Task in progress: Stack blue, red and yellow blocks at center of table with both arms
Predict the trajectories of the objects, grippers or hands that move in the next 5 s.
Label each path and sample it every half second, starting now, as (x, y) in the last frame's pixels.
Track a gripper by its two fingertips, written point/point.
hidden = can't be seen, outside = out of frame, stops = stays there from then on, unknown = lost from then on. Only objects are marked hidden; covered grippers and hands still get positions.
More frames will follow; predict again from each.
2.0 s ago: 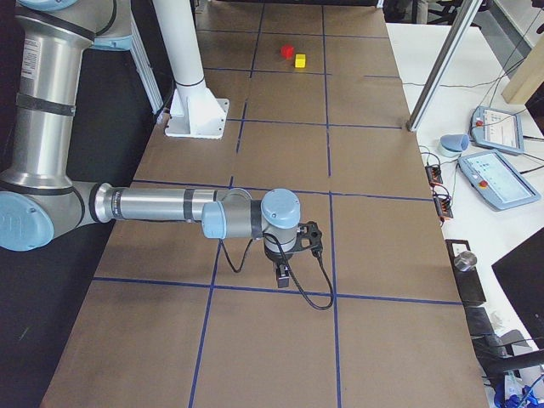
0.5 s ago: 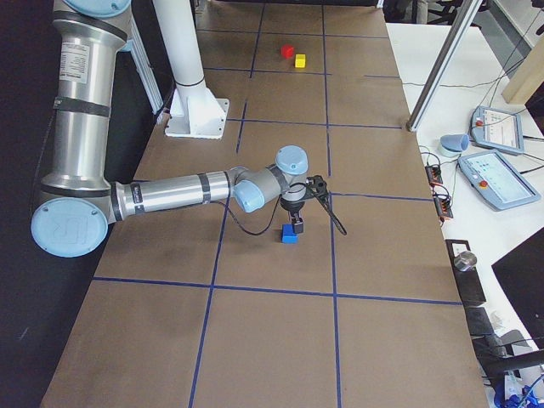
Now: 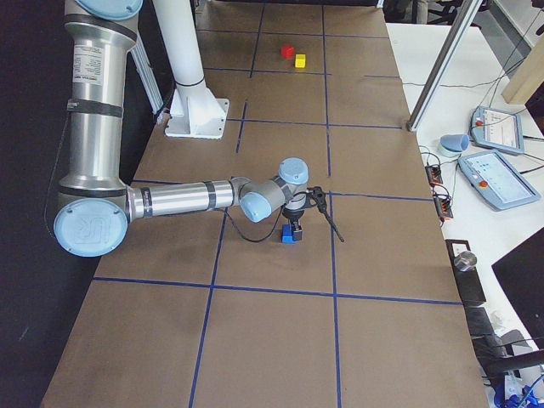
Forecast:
blue block: (290, 234) (291, 232) (293, 230) (298, 200) (303, 161) (299, 141) (295, 121) stops
robot's right gripper: (289, 217)/(295, 239) (284, 222)/(289, 243) (284, 227)/(288, 241) (294, 204)/(297, 216) (298, 149)/(299, 159) (293, 117)/(293, 125) (291, 117)/(290, 124) (292, 109)/(291, 122) (311, 103)/(310, 117) (329, 136)/(333, 152) (324, 199)/(336, 220)

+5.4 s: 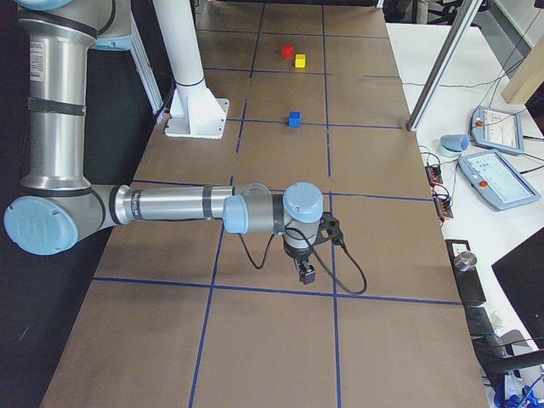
red block: (287, 51) (287, 51) (287, 51) (287, 51) (287, 51) (287, 51) (287, 52) (288, 48) (288, 52) (288, 66) (291, 90)
robot's left gripper: outside/(308, 5) (312, 11)/(306, 17) (299, 30)/(291, 35) (291, 43)/(283, 49) (290, 45)/(282, 51) (290, 47)/(282, 53) (288, 52)/(282, 56) (289, 51)/(284, 55) (289, 45)/(286, 50) (286, 67)/(284, 73) (291, 91)/(290, 98)
robot's right gripper: (291, 251)/(303, 278) (282, 261)/(292, 290) (282, 261)/(292, 290) (281, 262)/(291, 291) (281, 263)/(290, 292) stops

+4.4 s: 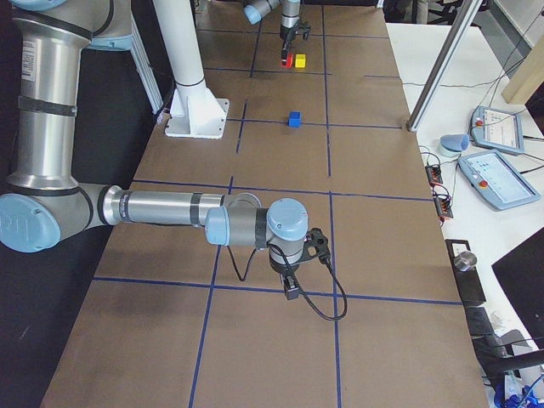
red block: (287, 60) (290, 87) (296, 106) (294, 108) stops
robot's left gripper: (287, 61)/(285, 67) (290, 88)/(289, 95) (295, 104)/(294, 111) (292, 109)/(291, 116) (291, 109)/(290, 116) (291, 109)/(290, 116) (291, 110)/(290, 117) (292, 110)/(291, 117) (294, 108)/(293, 116) (301, 102)/(299, 114) (311, 84)/(308, 93)

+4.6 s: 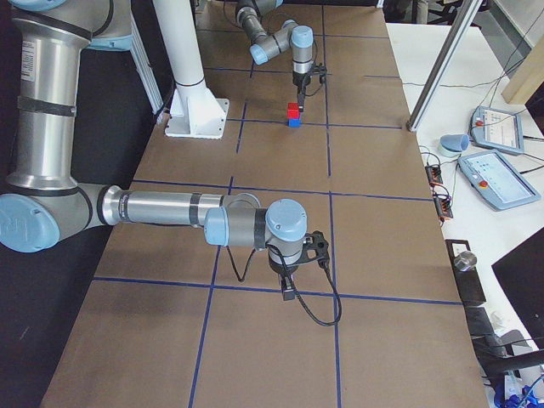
yellow block: hidden hidden hidden (300, 60) (300, 60) (301, 61) (302, 61) (303, 62) (306, 71) (308, 82) (301, 96)
robot's left gripper: (303, 100)/(301, 112) (312, 79)/(309, 88) (308, 52)/(306, 61) (302, 47)/(300, 56) (301, 50)/(300, 59) (303, 54)/(302, 63) (301, 60)/(300, 68) (302, 63)/(301, 68) (313, 67)/(312, 73) (309, 85)/(308, 91) (301, 98)/(301, 105)

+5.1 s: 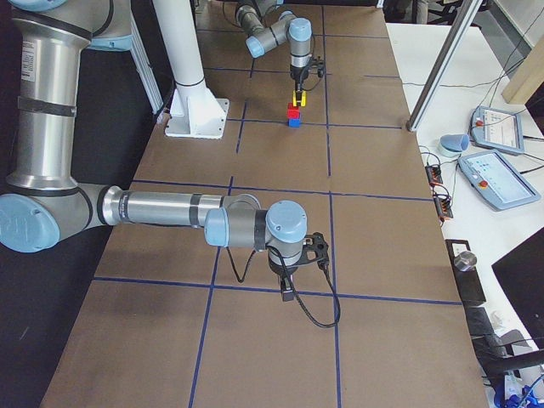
robot's left gripper: (300, 99)/(300, 106) (297, 100)/(297, 108) (296, 101)/(295, 109) (295, 102)/(294, 109) (295, 102)/(295, 109) (295, 100)/(295, 109) (297, 96)/(296, 108) (303, 78)/(302, 89) (315, 42)/(310, 52) (318, 8)/(312, 17) outside

